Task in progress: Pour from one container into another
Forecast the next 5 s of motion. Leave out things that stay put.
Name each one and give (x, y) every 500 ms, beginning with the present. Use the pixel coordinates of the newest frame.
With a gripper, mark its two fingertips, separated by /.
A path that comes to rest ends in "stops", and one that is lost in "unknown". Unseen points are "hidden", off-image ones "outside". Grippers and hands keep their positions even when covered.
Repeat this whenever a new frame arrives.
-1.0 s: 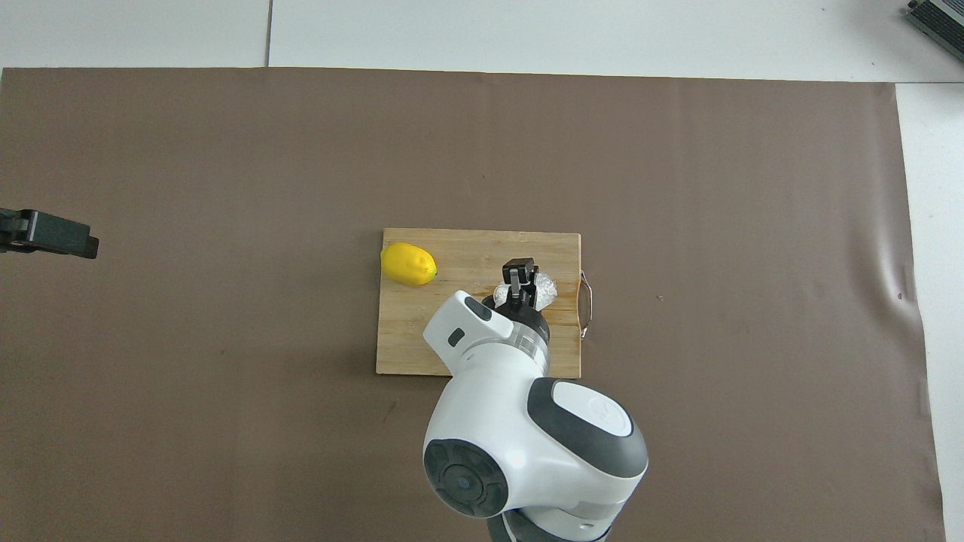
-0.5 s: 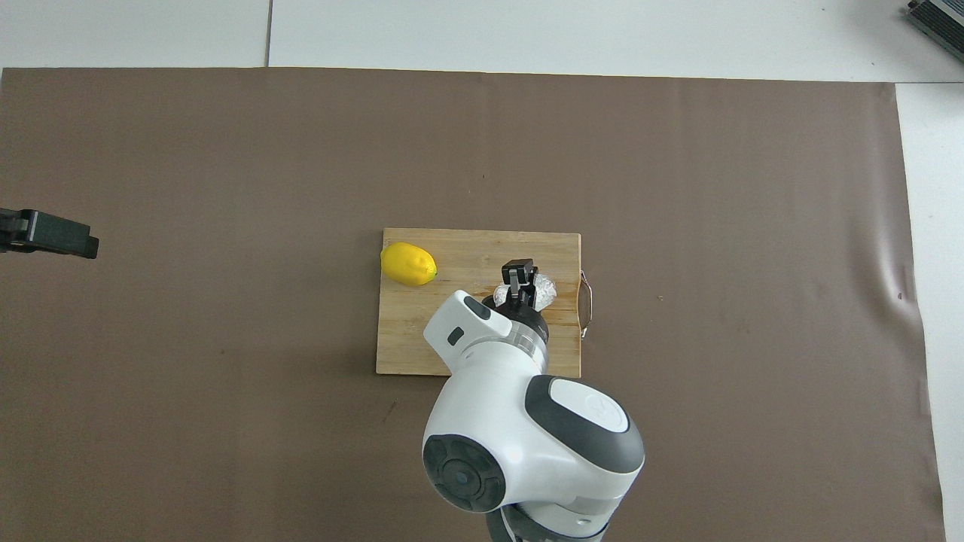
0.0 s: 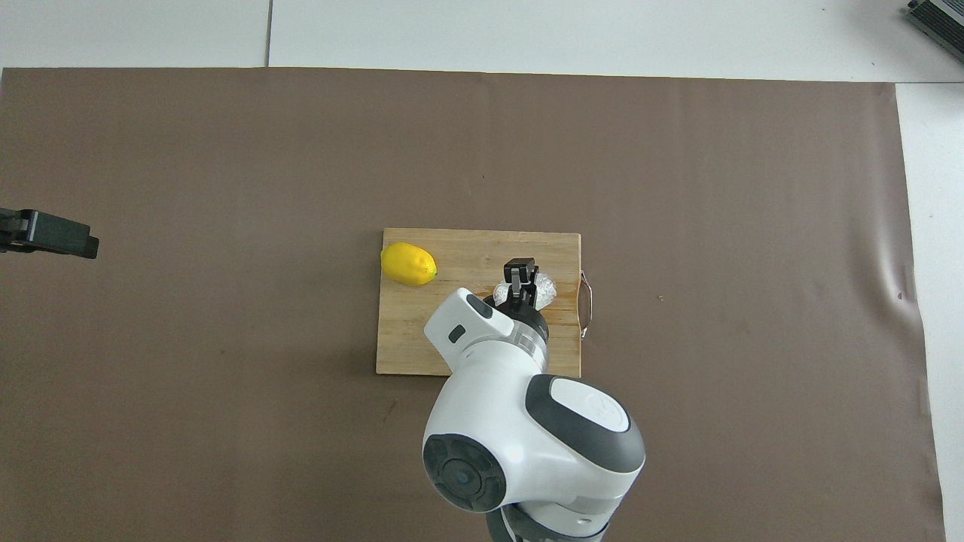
small clear glass: (524, 292) (523, 292) (520, 295) (525, 295) hidden (622, 248) (664, 250) (689, 264) (695, 279) stops
robot's right gripper: (530, 268)/(533, 300) (529, 268)/(531, 300) (525, 276)/(524, 308) (531, 275)/(527, 308) (562, 262)/(555, 297) (607, 241)/(597, 274) (661, 236)/(656, 267) (684, 253)/(683, 282) (686, 265)/(685, 296) (716, 238)/(710, 291) (774, 223)/(753, 278)

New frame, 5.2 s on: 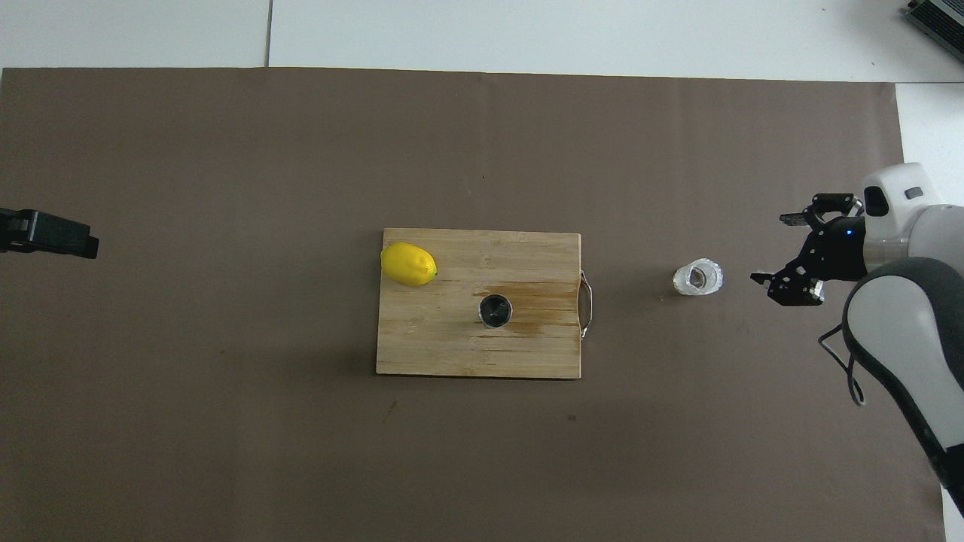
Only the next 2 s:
robot's right gripper: (783, 221)/(752, 273) (803, 217)/(738, 240) (826, 225)/(749, 221) (833, 241)/(755, 231) (858, 258)/(778, 246)

